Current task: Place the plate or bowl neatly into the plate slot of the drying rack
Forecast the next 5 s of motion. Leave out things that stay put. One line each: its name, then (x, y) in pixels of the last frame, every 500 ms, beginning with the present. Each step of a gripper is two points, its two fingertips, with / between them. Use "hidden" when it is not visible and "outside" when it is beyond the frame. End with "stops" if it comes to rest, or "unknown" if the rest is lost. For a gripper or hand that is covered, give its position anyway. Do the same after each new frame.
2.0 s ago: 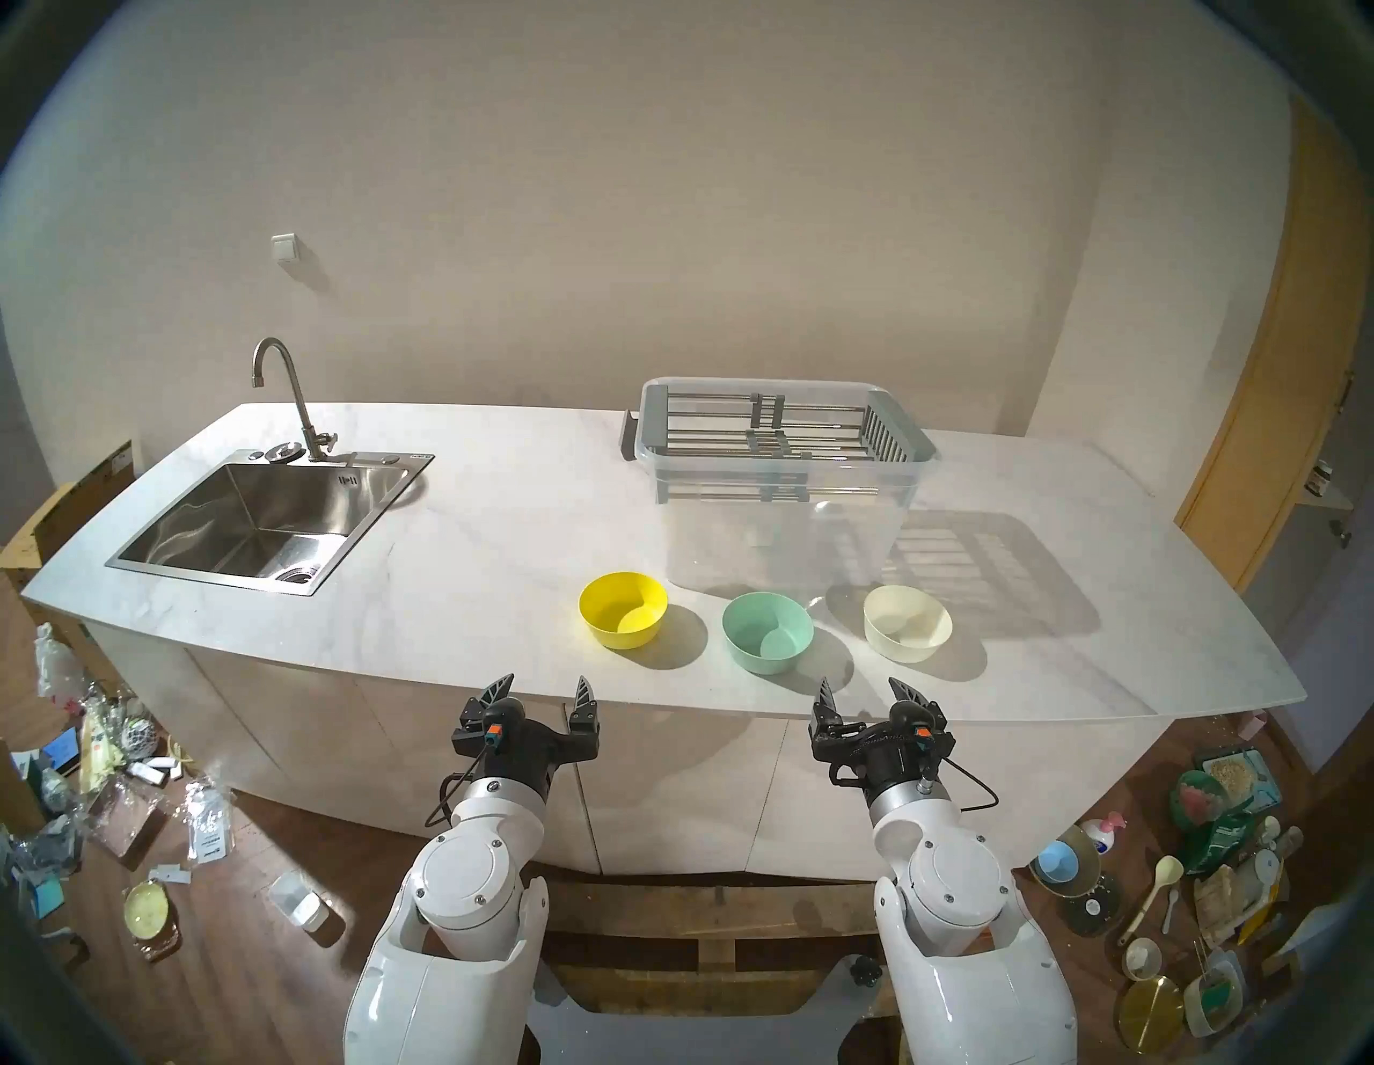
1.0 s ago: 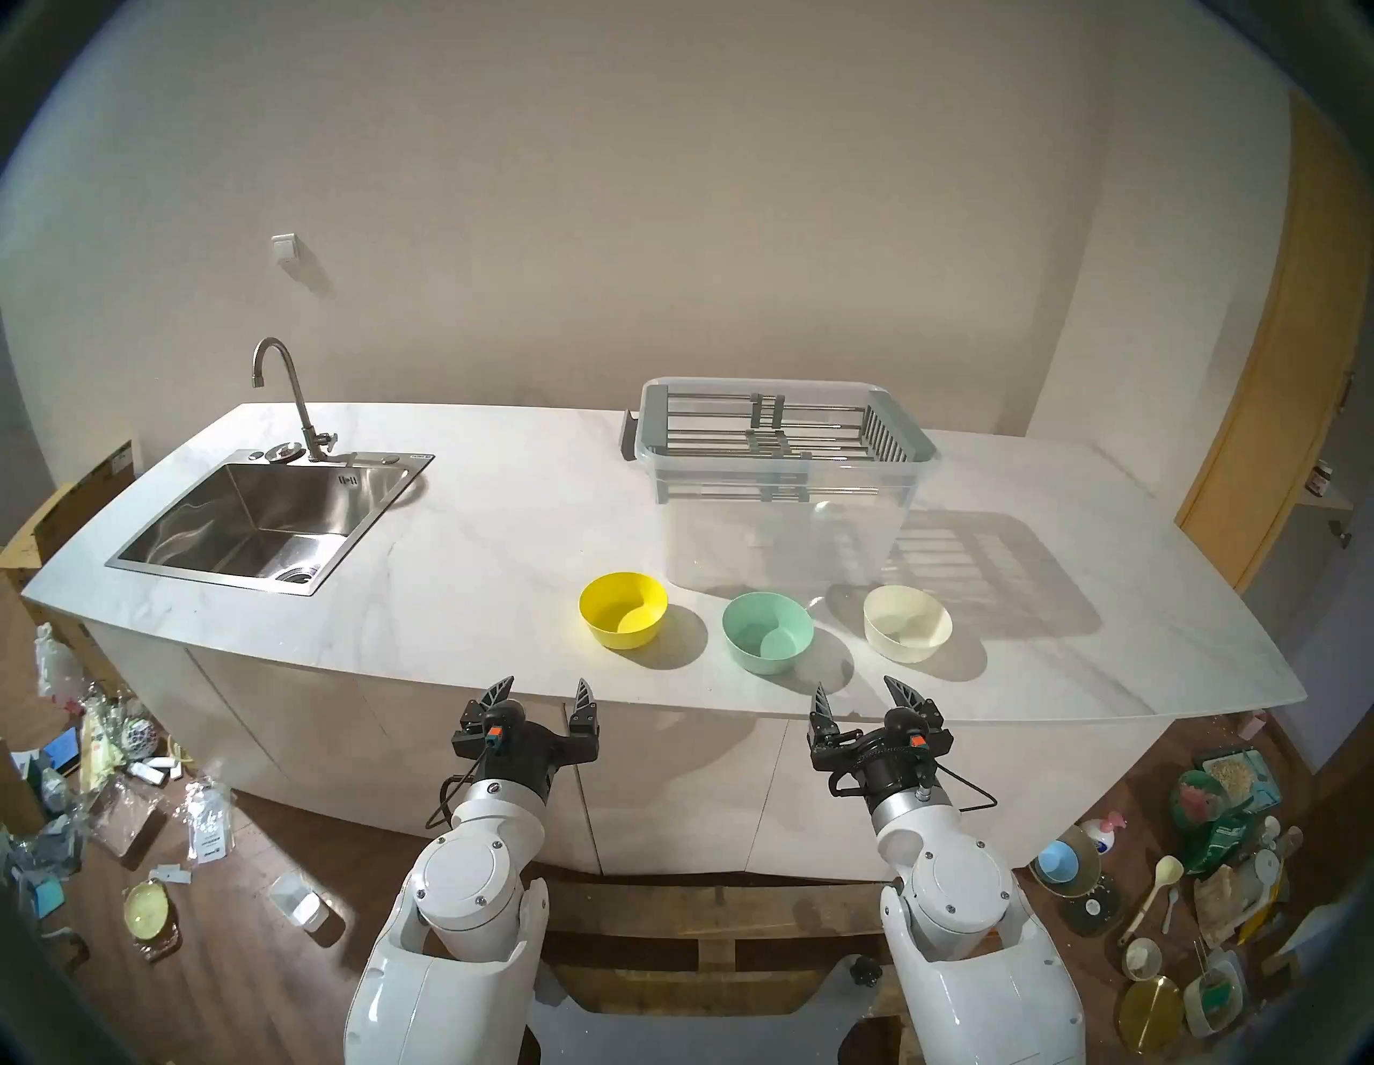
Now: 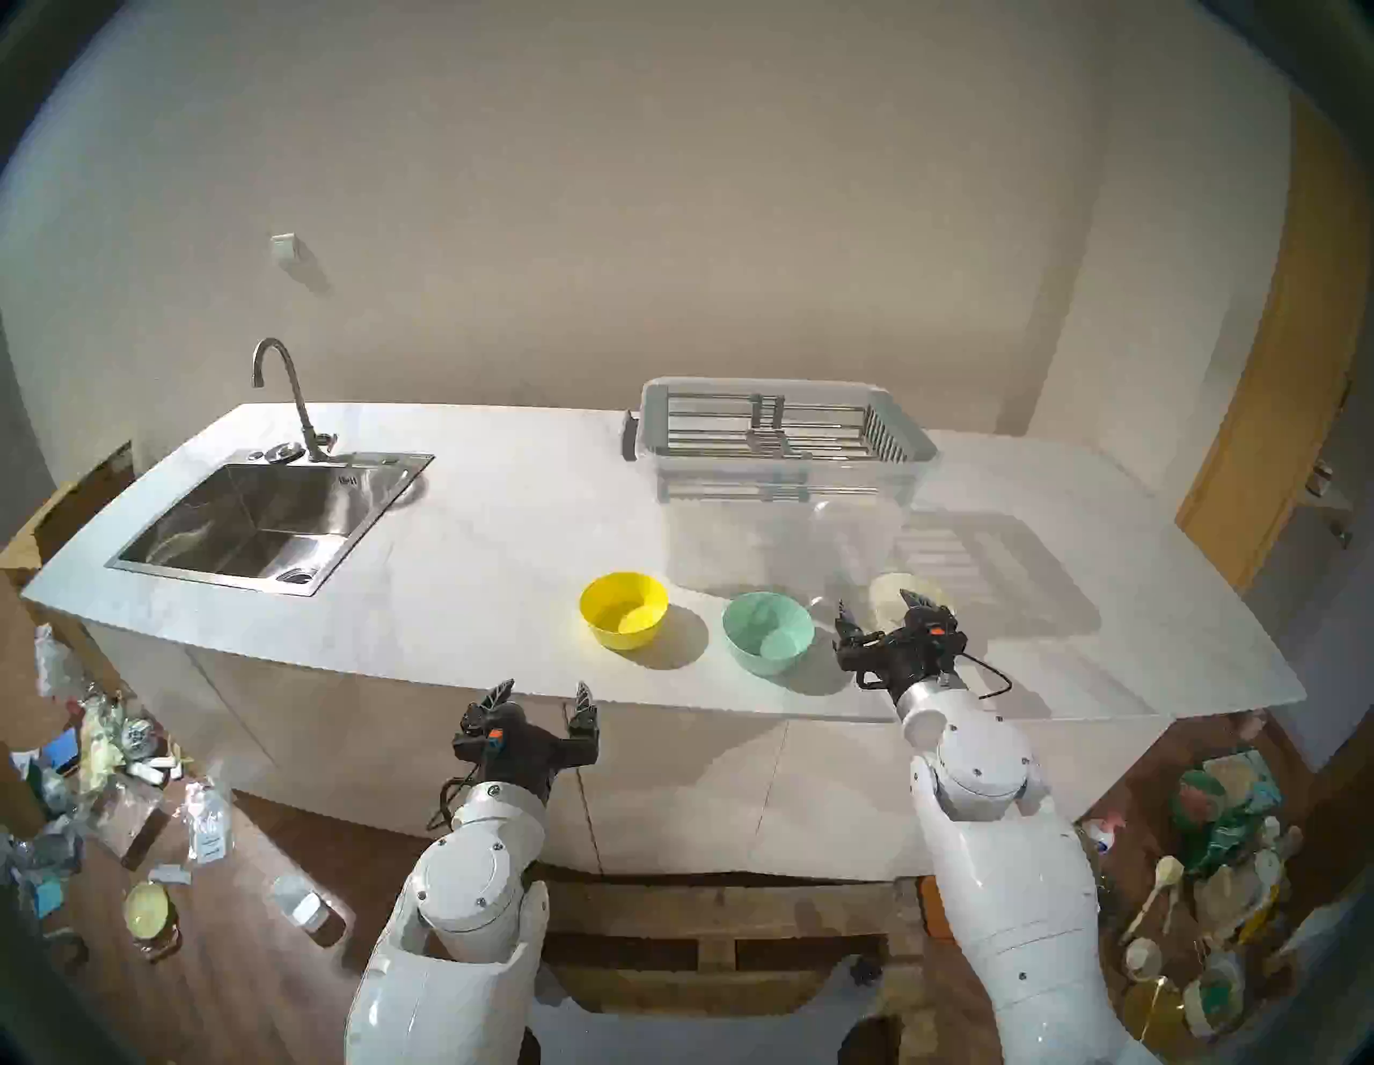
robot's right gripper: (897, 598)/(838, 605) (896, 619)/(841, 625) (904, 610)/(850, 617) (899, 596)/(845, 605) (899, 585)/(846, 603) (912, 565)/(865, 592) (937, 548)/(894, 579) (944, 520)/(904, 556) (948, 532)/(911, 570) (941, 556)/(906, 594) (934, 580)/(898, 617)

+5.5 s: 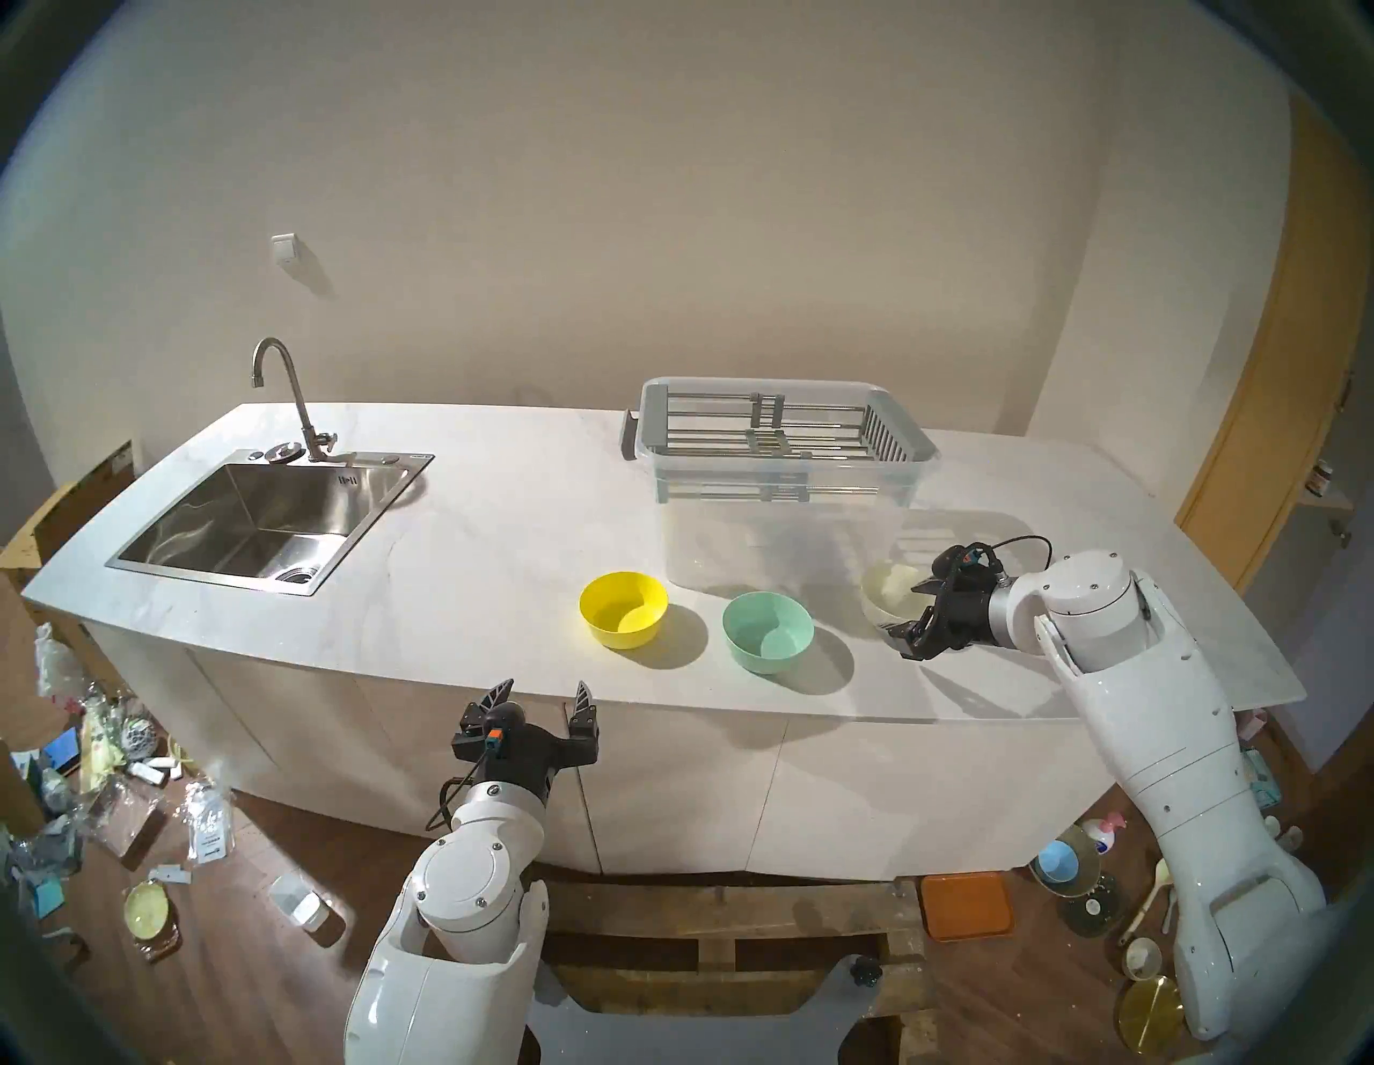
cream bowl: (900, 599) (900, 599) (900, 599) (909, 595) (944, 569) (975, 518) (980, 469) (969, 432) (922, 394) (863, 364) (831, 391)
robot's right gripper: (911, 595)/(875, 631) (895, 601)/(861, 636) (896, 601)/(862, 636) (908, 608)/(876, 642) (905, 595)/(904, 596) (949, 545)/(948, 546) (943, 483)/(941, 484) (959, 460)/(958, 461) (906, 424)/(905, 426) (838, 375)/(837, 377) (801, 416)/(799, 418)

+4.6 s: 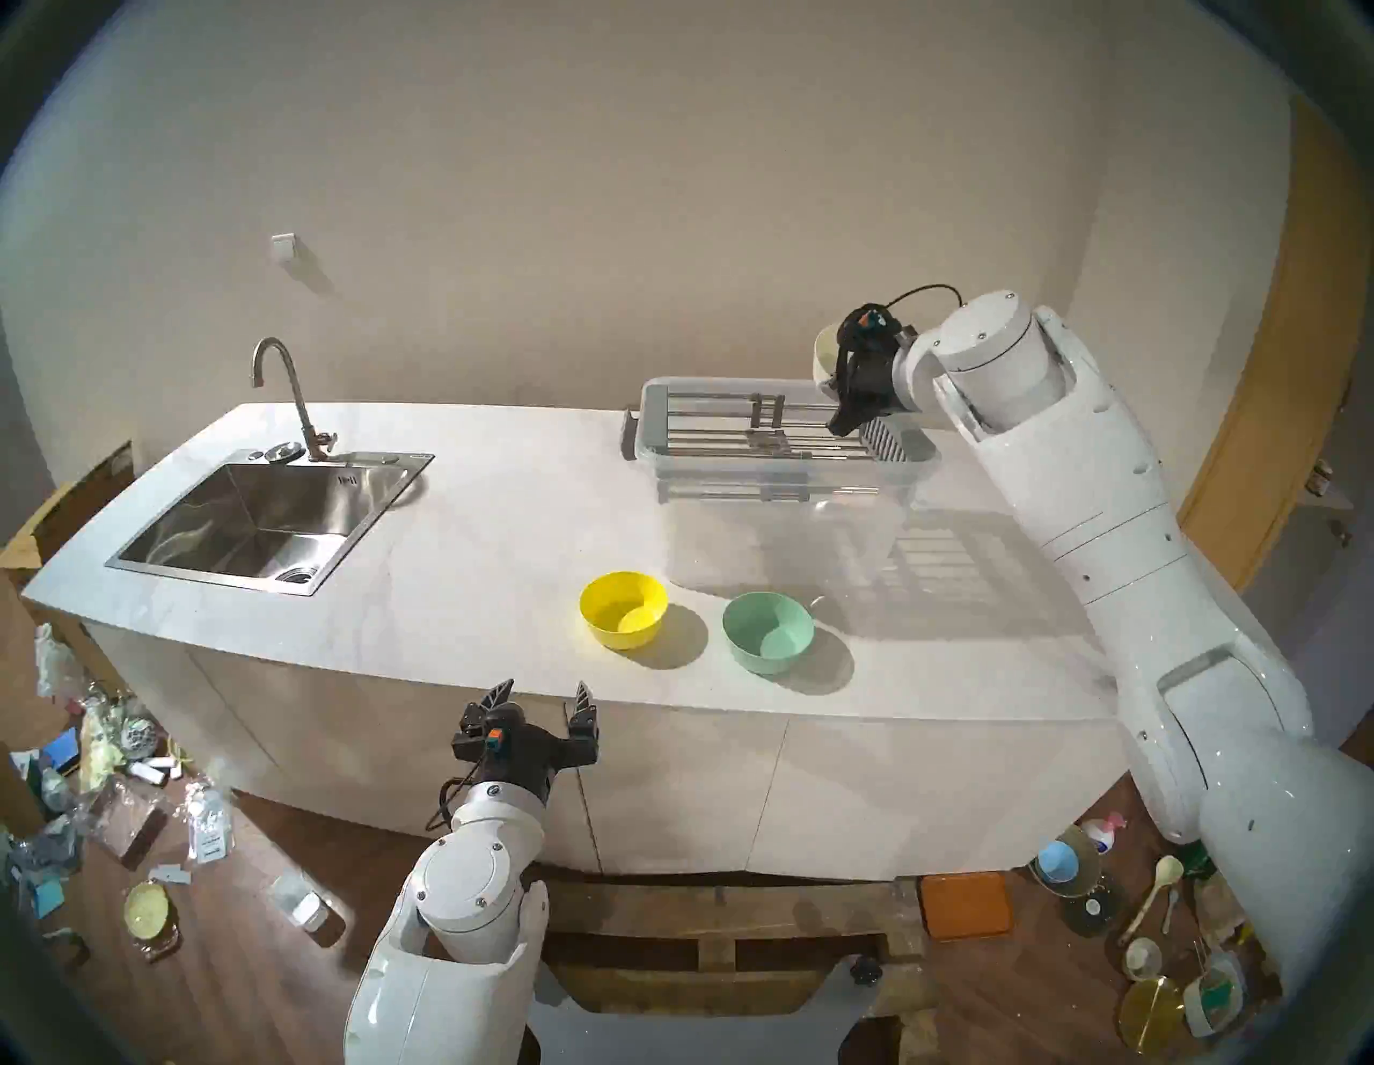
cream bowl: (850, 359) (825, 391) (801, 408) (781, 434) stops
robot's right gripper: (825, 384)/(823, 386) (797, 419)/(795, 420) (773, 416)/(772, 417) (784, 400)/(756, 438) (812, 327)/(770, 370) (996, 325)/(932, 347) (998, 401)/(936, 411) (1022, 401)/(960, 410) (1038, 420)/(976, 427) (1037, 433)/(976, 439) (1037, 434)/(976, 440)

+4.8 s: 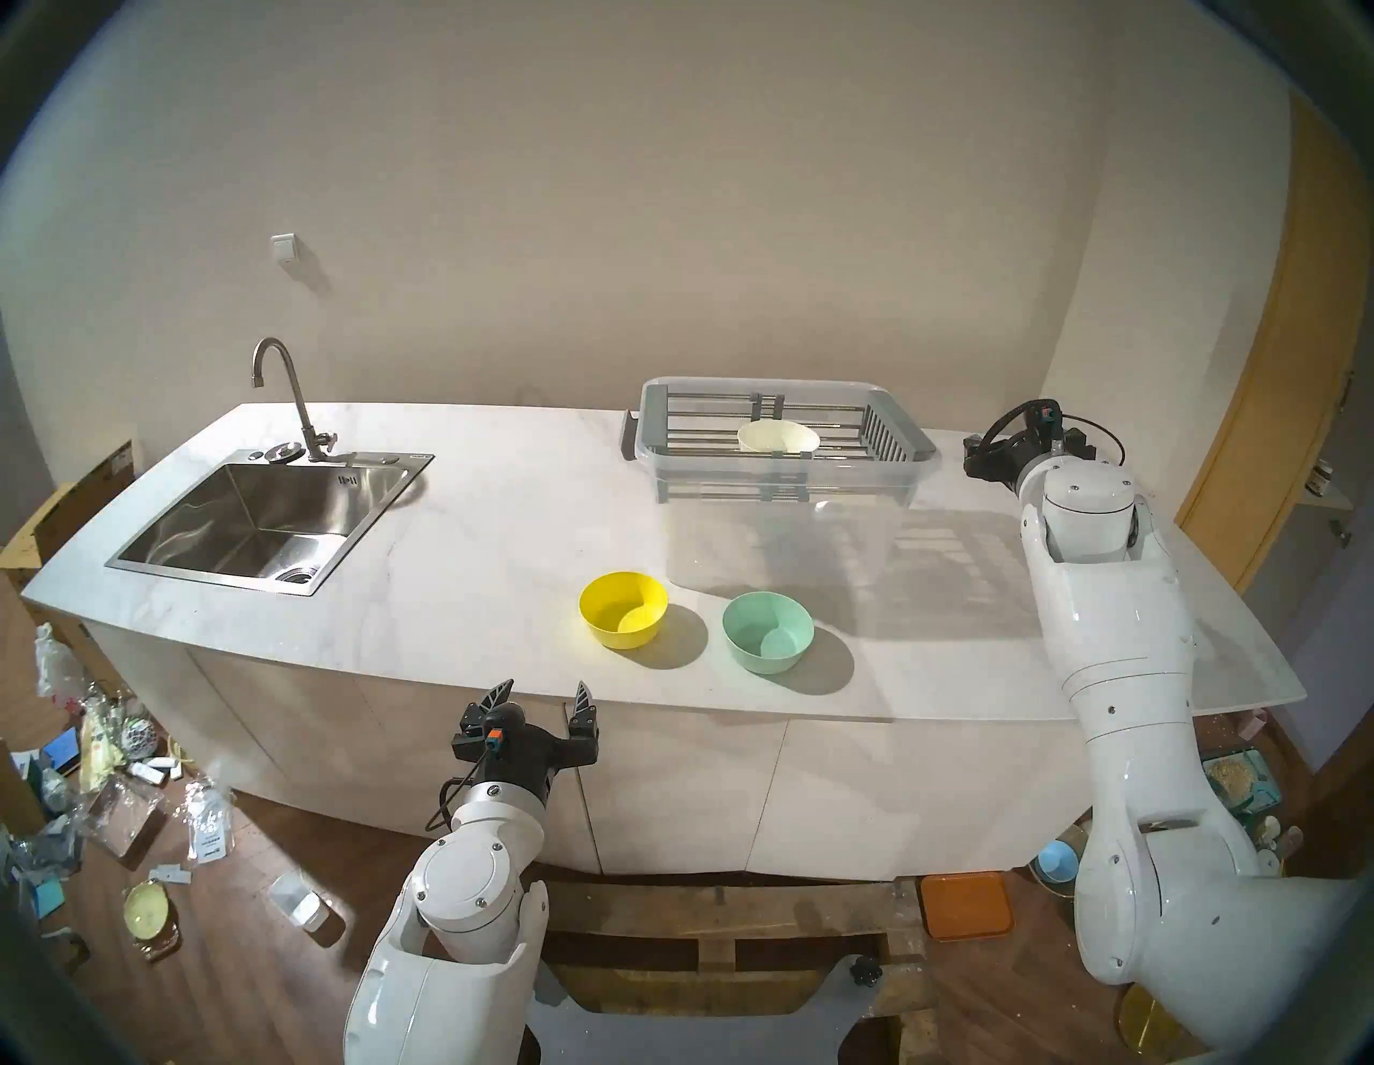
robot's left gripper: (514, 682)/(580, 684) (439, 570)/(511, 563) (506, 524)/(561, 499) (493, 493)/(548, 465) (514, 445)/(572, 420) (525, 469)/(584, 443) (531, 479)/(591, 452) (535, 508)/(594, 479) (510, 537)/(570, 508) (500, 564)/(560, 536) (505, 585)/(565, 560)

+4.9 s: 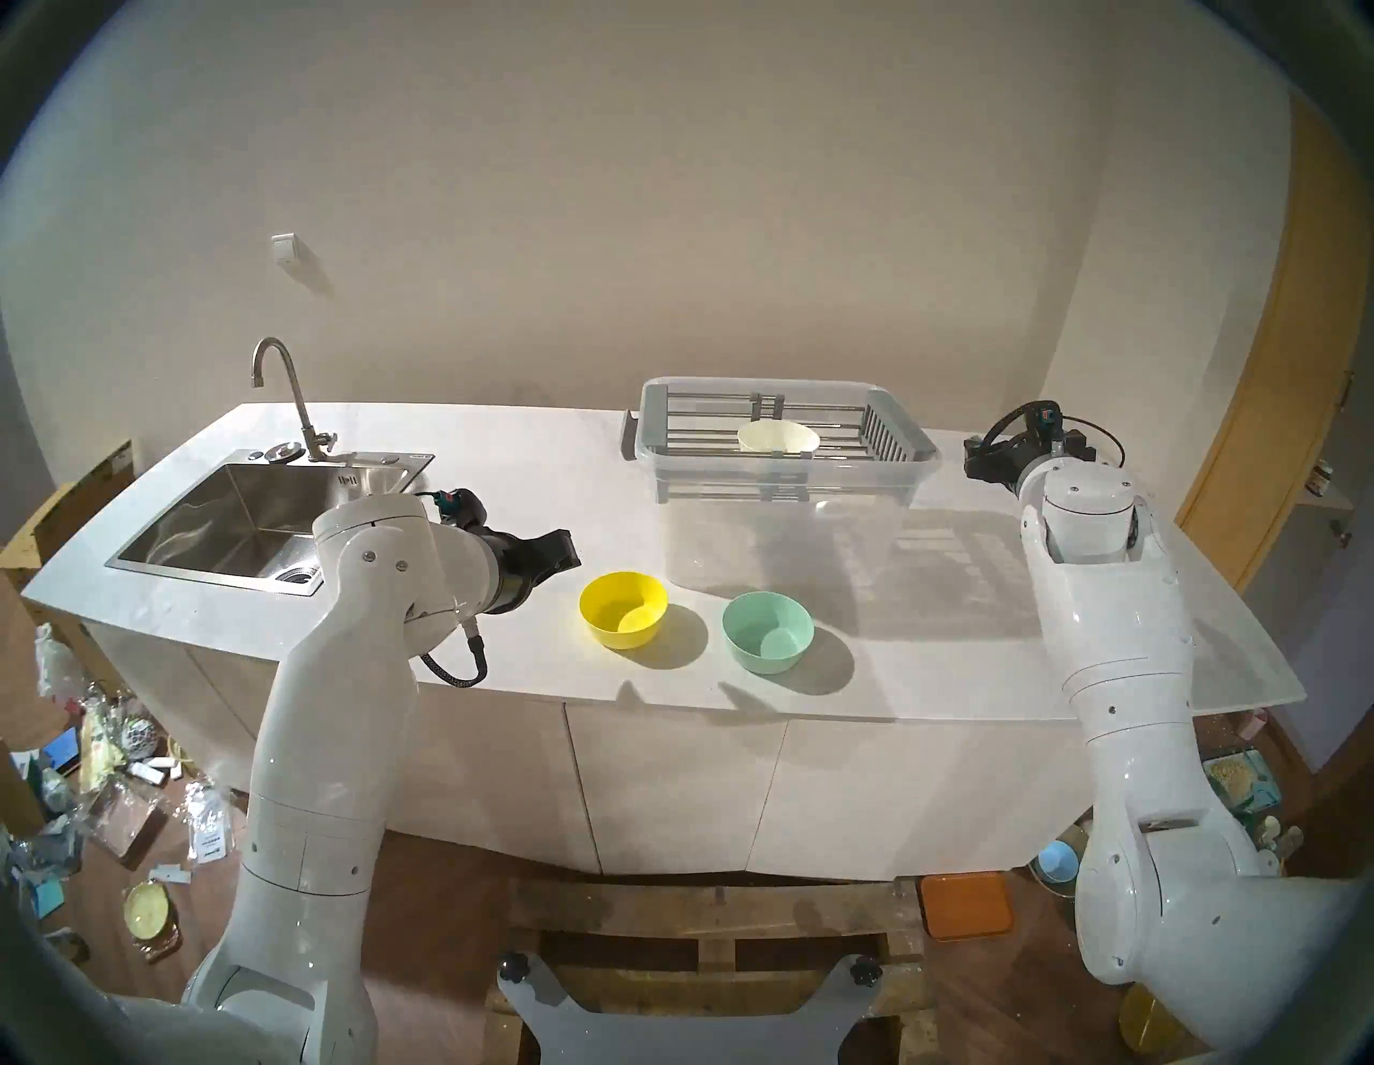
yellow bowl: (623, 610) (623, 610) (623, 610) (623, 610) (623, 610) (618, 610) (595, 601) (528, 575) (503, 497) (493, 425) (542, 371)
robot's left gripper: (505, 581)/(564, 556) (508, 604)/(567, 583) (521, 608)/(578, 589) (534, 610)/(592, 591) (537, 617)/(593, 598) (569, 618)/(572, 617) (548, 607)/(550, 606) (478, 585)/(480, 584) (420, 522)/(423, 520) (428, 423)/(431, 422) (485, 376)/(487, 375)

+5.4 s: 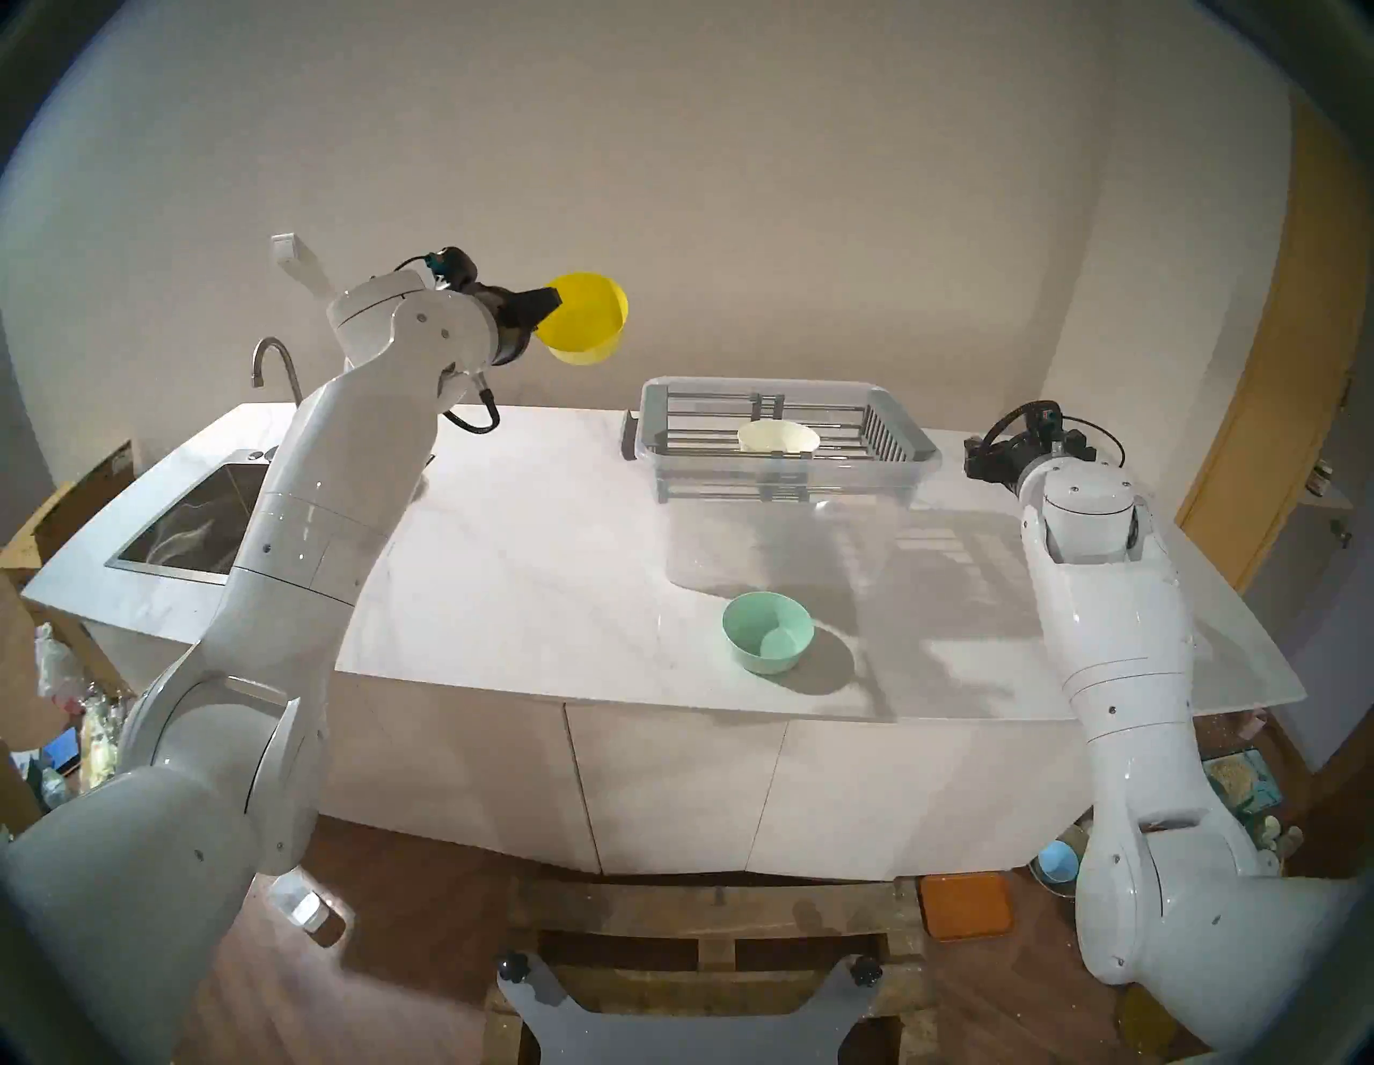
yellow bowl: (580, 318) (639, 326) (698, 335) (727, 355) (751, 373) (771, 386) (790, 397) (795, 407) (786, 414) (780, 421) (781, 429)
robot's left gripper: (523, 311)/(525, 310) (598, 323)/(601, 323) (644, 324)/(646, 323) (680, 346)/(682, 345) (704, 363)/(706, 363) (718, 384)/(720, 383) (744, 386)/(746, 385) (755, 396)/(757, 395) (742, 407)/(744, 407) (737, 411)/(739, 410) (720, 416)/(772, 397)

